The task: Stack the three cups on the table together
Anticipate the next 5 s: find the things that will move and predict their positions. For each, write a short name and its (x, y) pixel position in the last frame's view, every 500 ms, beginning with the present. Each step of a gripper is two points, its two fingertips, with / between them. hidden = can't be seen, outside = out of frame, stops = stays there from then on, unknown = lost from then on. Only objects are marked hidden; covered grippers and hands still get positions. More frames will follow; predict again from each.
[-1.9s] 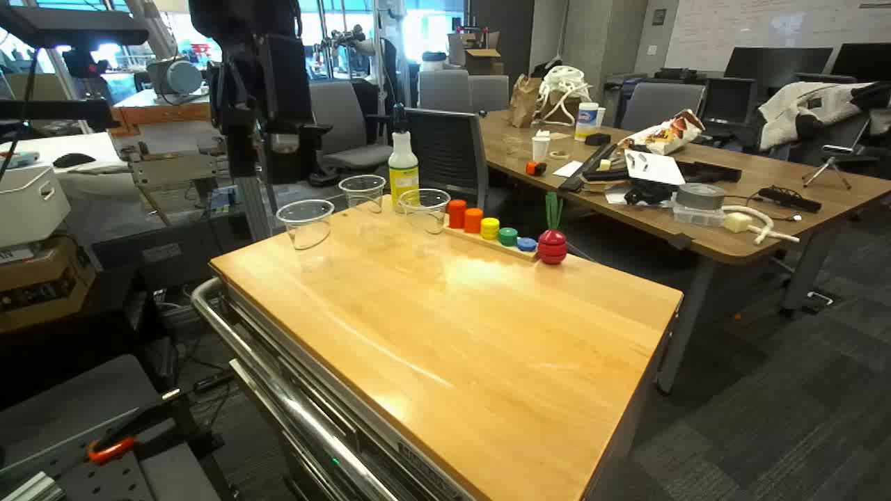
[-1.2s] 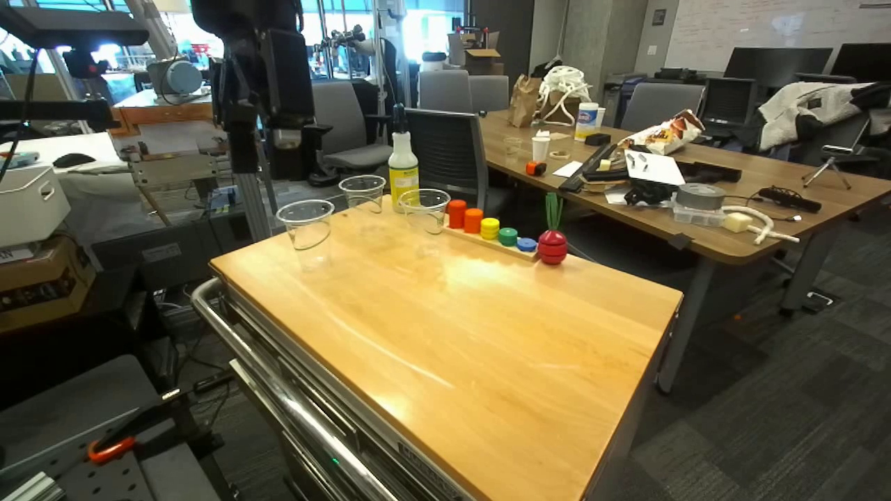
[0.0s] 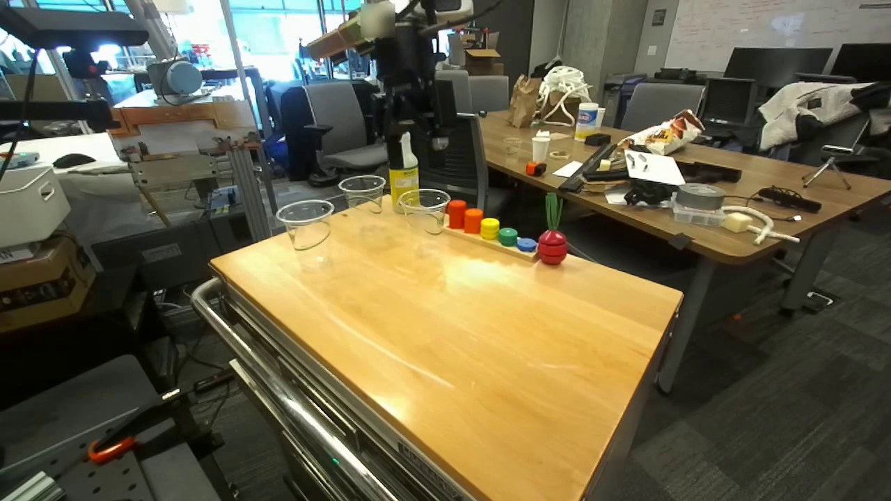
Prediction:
clear plastic cup: (426, 221) (426, 221) (425, 222) (425, 223) (428, 223) (422, 194) (381, 152) (343, 143) (314, 160) (302, 183) (311, 213)
gripper: (437, 168)/(399, 169) (456, 185)/(423, 179) (460, 218)/(429, 206) (444, 236)/(426, 228) (443, 219)/(441, 218) (435, 199)/(433, 197) (399, 113)/(397, 112) (340, 122)/(338, 121) (318, 156)/(315, 155) (316, 175)/(314, 174) (319, 199)/(316, 197)

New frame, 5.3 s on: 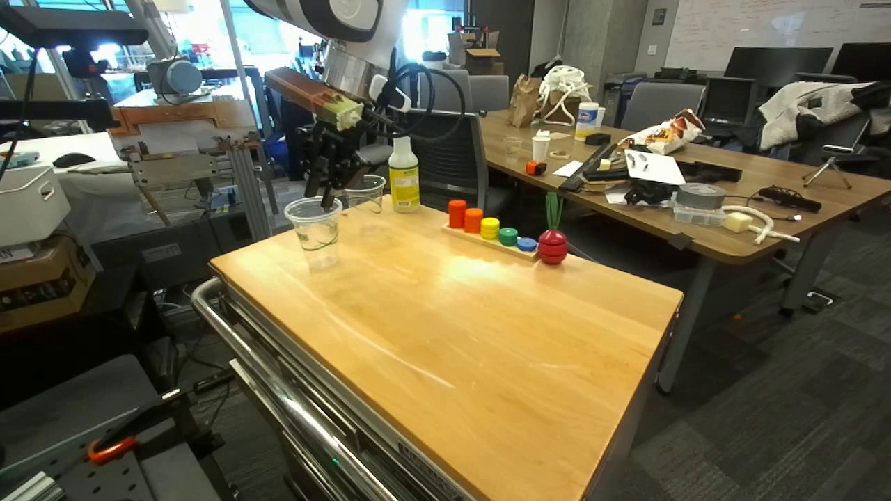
clear plastic cup: (316, 230) (316, 230) (316, 230) (316, 230) (317, 212) (319, 186) (321, 160) (332, 153) (346, 152) (359, 153) (361, 167)
clear plastic cup with green print: (316, 234) (316, 234) (316, 234) (316, 234) (318, 216) (320, 190) (322, 164) (333, 156) (346, 155) (359, 155) (361, 171)
gripper: (326, 207)/(311, 199) (342, 207)/(302, 190) (354, 223)/(310, 207) (356, 239)/(319, 226) (340, 237)/(329, 233) (330, 227)/(327, 226) (332, 163)/(329, 162) (351, 130)/(349, 129) (367, 144)/(365, 143) (373, 146)/(370, 146) (374, 163)/(372, 162)

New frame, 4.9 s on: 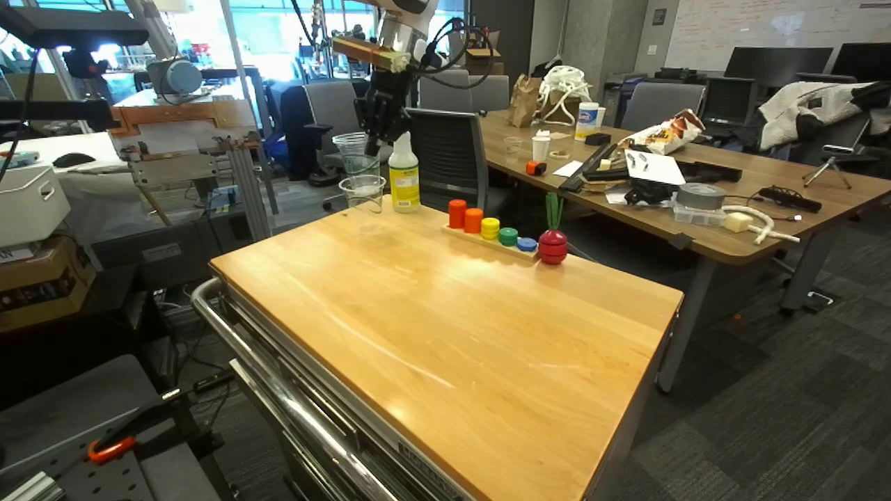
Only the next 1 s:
clear plastic cup: (359, 163) (365, 178) (370, 198)
clear plastic cup with green print: (359, 167) (365, 181) (370, 200)
gripper: (373, 158)/(371, 157) (379, 173)/(377, 172) (394, 174)/(376, 166)

